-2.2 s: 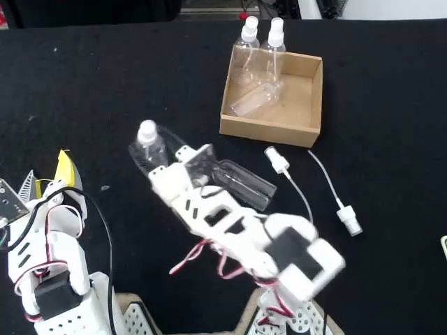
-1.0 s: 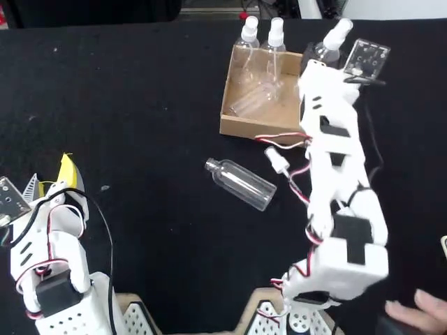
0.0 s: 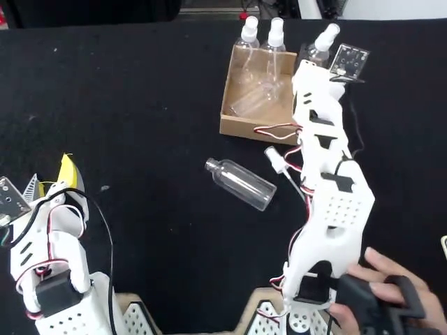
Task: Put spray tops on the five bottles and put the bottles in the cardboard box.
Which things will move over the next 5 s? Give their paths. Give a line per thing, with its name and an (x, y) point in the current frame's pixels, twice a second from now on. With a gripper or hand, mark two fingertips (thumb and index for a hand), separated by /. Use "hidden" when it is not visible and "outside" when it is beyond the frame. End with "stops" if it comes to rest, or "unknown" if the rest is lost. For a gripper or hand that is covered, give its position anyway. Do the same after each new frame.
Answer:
right gripper: (303, 44)/(330, 51) (298, 50)/(325, 56) (301, 50)/(325, 58) (302, 48)/(328, 56) (301, 52)/(334, 59) (303, 49)/(341, 58) (306, 59)/(342, 69) (279, 77)/(314, 84) (261, 90)/(290, 94) (256, 94)/(281, 98) (272, 98)/(298, 99)
hand on the right: (330, 307)/(349, 269) (332, 308)/(352, 268) (331, 315)/(351, 274) (331, 320)/(351, 278) (331, 325)/(349, 285) (335, 330)/(354, 303) outside outside outside outside outside

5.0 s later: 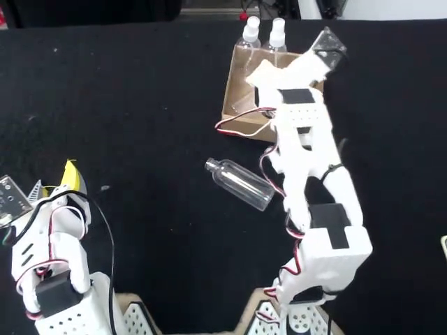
clear bottle with white spray top: hidden (311, 67) (311, 67) (313, 66) (318, 64) (322, 63) (326, 62) hidden (327, 61) hidden hidden
clear open-necked bottle: (256, 100) (256, 100) (256, 100) (261, 101) (270, 105) (277, 107) (284, 110) (285, 110) (285, 110) (287, 111) (289, 111)
cardboard box: (274, 96) (274, 96) (274, 96) (278, 96) (285, 98) (292, 99) (299, 101) stops
clear bottle with white spray top: (247, 54) (247, 54) (247, 54) (249, 55) (254, 59) (258, 62) (264, 65) stops
clear bottle with white spray top: (275, 56) (275, 56) (275, 56) (277, 57) (280, 58) (284, 60) (288, 61) stops
right gripper: (272, 98)/(298, 99) (306, 98)/(332, 99) (314, 103)/(339, 106) (324, 106)/(344, 109) (333, 107)/(349, 110) (338, 105)/(355, 108) (343, 99)/(362, 104) (306, 95)/(327, 102) (282, 96)/(305, 111) stops
hand on the right: outside outside outside outside outside outside outside (335, 334)/(353, 324) (311, 333)/(339, 307) outside outside

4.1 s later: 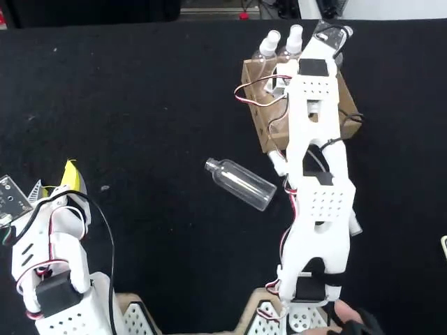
clear open-necked bottle: (285, 110) (287, 111) (290, 111) (292, 112) (294, 109) (344, 157) (380, 201) (397, 215) (400, 219) stops
right gripper: (279, 97)/(302, 113) (280, 98)/(303, 114) (282, 99)/(305, 114) (284, 100)/(306, 115) (286, 96)/(309, 111) (334, 147)/(360, 157) (368, 195)/(395, 199) (382, 207)/(410, 209) (383, 210)/(416, 211) (369, 209)/(399, 207) (354, 210)/(376, 205)

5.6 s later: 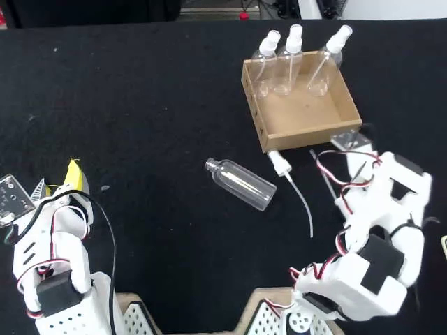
white spray top with tube: (336, 195) (296, 169) (234, 164) (172, 159) (160, 158) (160, 158) (157, 168) (153, 180) (151, 185) stops
left gripper: (43, 178)/(72, 159) (38, 181)/(66, 161) (54, 177)/(83, 162) (69, 173)/(101, 162) (91, 156)/(123, 151) (109, 128)/(136, 127) (113, 137)/(133, 144) (112, 155)/(124, 170) (124, 169)/(132, 194) (145, 182)/(151, 215) (158, 185)/(164, 220)
right gripper: (341, 215)/(355, 208) (299, 192)/(313, 185) (259, 171)/(277, 162) (218, 151)/(241, 139) (314, 171)/(339, 168) (354, 193)/(379, 193) (356, 200)/(381, 199) (353, 204)/(378, 202) (358, 207)/(384, 205) (370, 210)/(395, 208) (377, 214)/(402, 212)

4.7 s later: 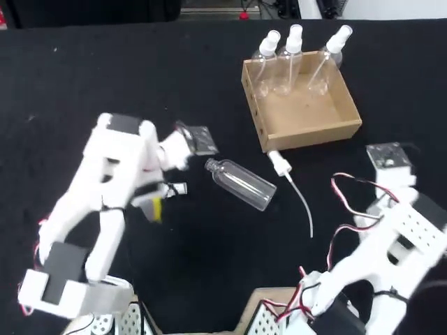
clear open-necked bottle: (400, 220) (400, 220) (400, 220) (400, 220) (400, 220) (400, 220) (400, 220) (400, 220) hidden (233, 145) (211, 146)
white spray top with tube: (151, 185) (150, 186) (149, 187) (141, 188) (133, 188) (134, 204) (134, 205) (133, 202) (127, 182) (110, 111) (105, 68)
left gripper: (153, 187)/(159, 223) (161, 184)/(167, 218) (168, 181)/(176, 212) (168, 187)/(172, 204) (162, 177)/(168, 188) (158, 183)/(166, 192) (157, 184)/(165, 193) (152, 174)/(163, 181) (137, 141)/(153, 144) (97, 86)/(122, 85) (72, 47)/(106, 35)
right gripper: (375, 211)/(400, 209) (378, 216)/(403, 214) (380, 220)/(405, 218) (382, 220)/(407, 217) (385, 204)/(416, 205) (378, 196)/(417, 196) (382, 207)/(416, 207) (370, 200)/(400, 200) (317, 169)/(348, 164) (212, 146)/(247, 132) (189, 148)/(223, 128)

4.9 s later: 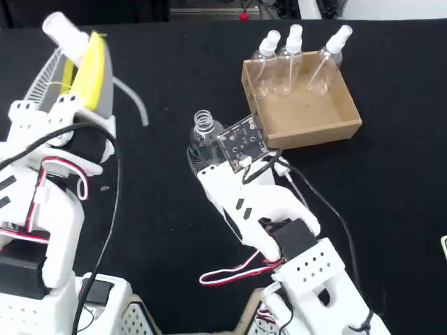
clear open-necked bottle: (210, 145) (215, 148) (220, 150) (220, 151) (219, 152) (192, 148) (161, 142) (152, 148) (156, 152) (159, 152) (161, 153)
white spray top with tube: (95, 66) (144, 75) (192, 83) (208, 102) (215, 124) (191, 123) (157, 120) (148, 131) (152, 135) (157, 134) (158, 137)
left gripper: (61, 46)/(95, 32) (115, 52)/(149, 46) (168, 59)/(204, 59) (179, 68)/(216, 74) (180, 79)/(217, 88) (76, 113)/(115, 109) (30, 150)/(64, 135) (16, 161)/(47, 142) (15, 161)/(46, 142) (12, 158)/(44, 139) (11, 158)/(43, 139)
right gripper: (189, 148)/(222, 128) (193, 150)/(228, 128) (197, 152)/(234, 128) (197, 153)/(234, 129) (196, 154)/(234, 131) (170, 145)/(207, 123) (140, 140)/(172, 120) (134, 148)/(164, 129) (138, 152)/(167, 133) (140, 151)/(170, 132) (143, 154)/(183, 131)

